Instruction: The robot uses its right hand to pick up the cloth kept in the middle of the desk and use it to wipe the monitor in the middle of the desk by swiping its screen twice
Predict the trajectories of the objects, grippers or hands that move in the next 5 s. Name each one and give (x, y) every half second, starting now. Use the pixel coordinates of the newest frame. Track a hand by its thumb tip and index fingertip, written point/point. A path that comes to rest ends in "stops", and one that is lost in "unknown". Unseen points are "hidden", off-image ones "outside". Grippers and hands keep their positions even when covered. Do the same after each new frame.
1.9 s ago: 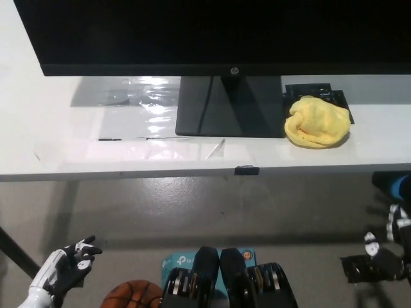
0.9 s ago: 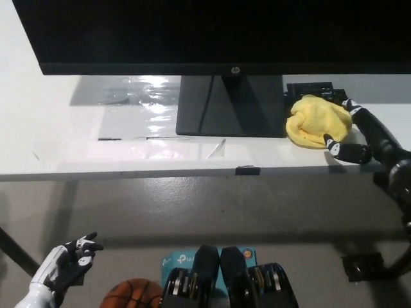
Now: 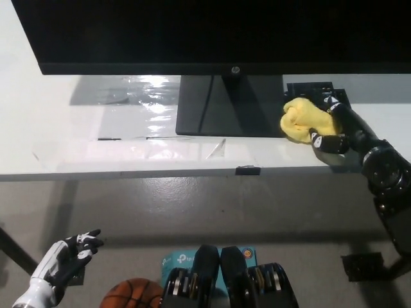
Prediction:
yellow cloth: (310, 121) (310, 131) (322, 128) (368, 48) (376, 1) (335, 1) (277, 5) (171, 18) (167, 9) (223, 6) (310, 21)
left: (96, 250)/(100, 231) (95, 250)/(95, 230) (96, 253)/(97, 232) (96, 253)/(97, 232) (95, 254)/(97, 233) (96, 254)/(98, 233) (98, 254)/(99, 233) (100, 254)/(101, 233) (104, 255)/(105, 234) (104, 262)/(108, 242) (104, 265)/(105, 244)
right: (311, 130)/(323, 95) (318, 119)/(319, 109) (335, 120)/(336, 111) outside outside (352, 0)/(358, 0) (297, 0)/(298, 0) (191, 3)/(190, 0) (180, 0)/(182, 0) (238, 0)/(241, 0) (326, 6)/(326, 3)

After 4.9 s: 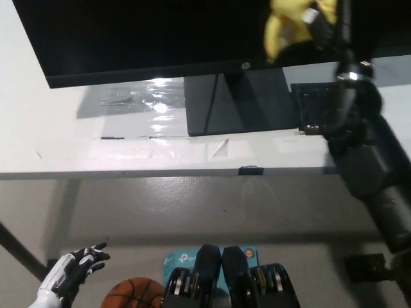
yellow cloth: (301, 18) (348, 36) (358, 34) (318, 13) (270, 12) (199, 15) (168, 17) (243, 45) (331, 119) (332, 141) (315, 118)
black HP monitor: (231, 45) (227, 45) (224, 45) (219, 45) (209, 44) (219, 44) (225, 44) stops
left: (104, 264)/(105, 244) (104, 267)/(105, 246) (104, 268)/(106, 247) (107, 266)/(109, 246) (110, 263)/(112, 243) (110, 260)/(113, 240) (110, 260)/(112, 239) (109, 261)/(112, 241) (107, 264)/(109, 244) stops
right: (315, 3)/(315, 0) (370, 21)/(372, 14) (379, 19)/(383, 14) (329, 0)/(332, 0) (277, 0)/(280, 0) (209, 0)/(208, 0) (181, 0)/(179, 0) (258, 32)/(261, 19) (351, 102)/(352, 92) (347, 130)/(349, 124) (324, 107)/(328, 86)

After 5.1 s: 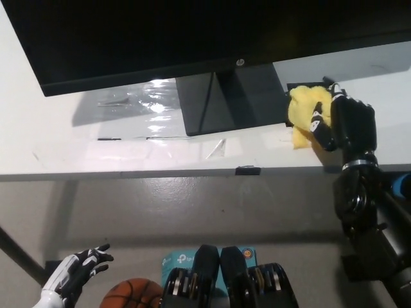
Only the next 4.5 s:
left: (108, 266)/(109, 245) (107, 266)/(110, 246) (108, 266)/(110, 245) (108, 263)/(110, 242) (108, 260)/(110, 239) (107, 256)/(109, 236) stops
right: (319, 103)/(324, 78) (311, 135)/(322, 91) (335, 141)/(348, 94) (388, 220)/(393, 194) (394, 257)/(397, 238) (380, 251)/(386, 231) (377, 249)/(383, 227) (374, 249)/(381, 224) stops

